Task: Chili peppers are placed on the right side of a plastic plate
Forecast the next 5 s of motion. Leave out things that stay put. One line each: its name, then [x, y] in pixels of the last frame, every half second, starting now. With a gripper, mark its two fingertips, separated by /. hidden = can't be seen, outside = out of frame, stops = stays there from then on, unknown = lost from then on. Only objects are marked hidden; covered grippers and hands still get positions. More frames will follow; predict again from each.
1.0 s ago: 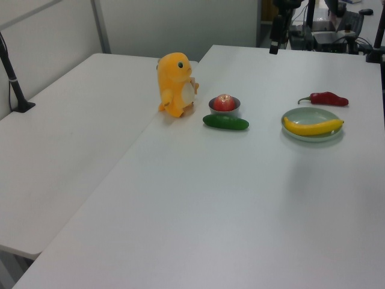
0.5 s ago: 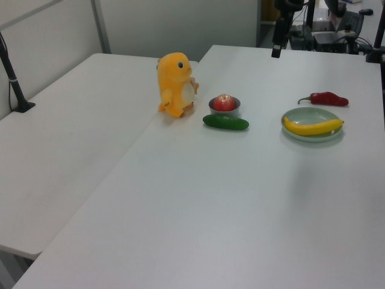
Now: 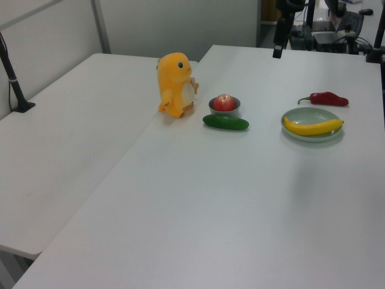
gripper: [282, 47]/[276, 57] [291, 54]/[286, 65] [305, 75]/[304, 86] [318, 81]/[317, 92] [325, 75]/[323, 86] [327, 71]/[323, 82] [330, 77]/[325, 88] [327, 83]/[323, 95] [327, 90]/[325, 98] [327, 92]/[326, 97] [324, 91]/[323, 96]

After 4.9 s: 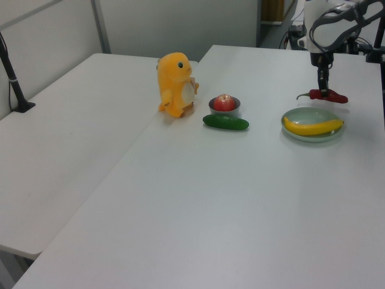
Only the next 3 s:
red chili pepper: [326, 96] [321, 98] [318, 103] stops
gripper: [326, 91]/[325, 96] [321, 93]/[320, 98] [320, 87]/[318, 98] [313, 75]/[309, 86] [307, 33]/[298, 43] [303, 20]/[293, 29] [292, 29]/[286, 39]

